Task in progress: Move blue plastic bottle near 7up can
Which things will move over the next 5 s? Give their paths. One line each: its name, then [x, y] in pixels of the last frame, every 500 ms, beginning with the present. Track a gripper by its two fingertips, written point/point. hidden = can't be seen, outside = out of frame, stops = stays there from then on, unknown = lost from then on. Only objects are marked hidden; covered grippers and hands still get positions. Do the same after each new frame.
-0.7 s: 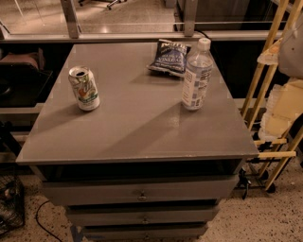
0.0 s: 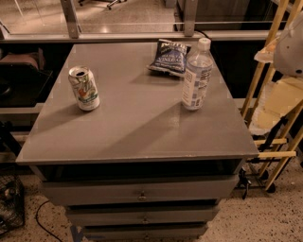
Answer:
clear plastic bottle with white cap: [196, 78] [196, 78] [196, 78] [196, 78] [196, 78] [196, 78] [195, 75] [192, 71] [192, 68] [193, 62] [196, 54]
robot gripper: [255, 131]/[257, 57] [238, 122]/[251, 58] [221, 112]/[246, 60] [215, 106]/[242, 62] [203, 98]/[227, 63] [191, 94]/[211, 62] [183, 91]/[198, 66] [180, 89]/[190, 70] [181, 86]/[190, 68] [182, 81]/[191, 62] [185, 76]/[193, 55]

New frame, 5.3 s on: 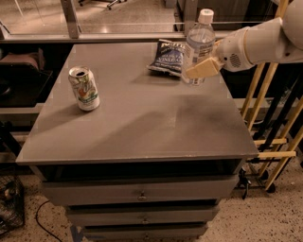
clear plastic bottle with white cap: [198, 51] [176, 51] [155, 55] [135, 61] [115, 67] [112, 69] [111, 69] stops
robot gripper: [187, 74]/[195, 52] [168, 76]/[176, 53] [150, 79]/[156, 57] [133, 83]/[136, 61] [115, 87]/[116, 65] [112, 89]/[113, 67] [110, 90]/[111, 67] [110, 90]/[111, 67] [111, 92]/[111, 65] [115, 100]/[114, 60] [121, 101]/[123, 59]

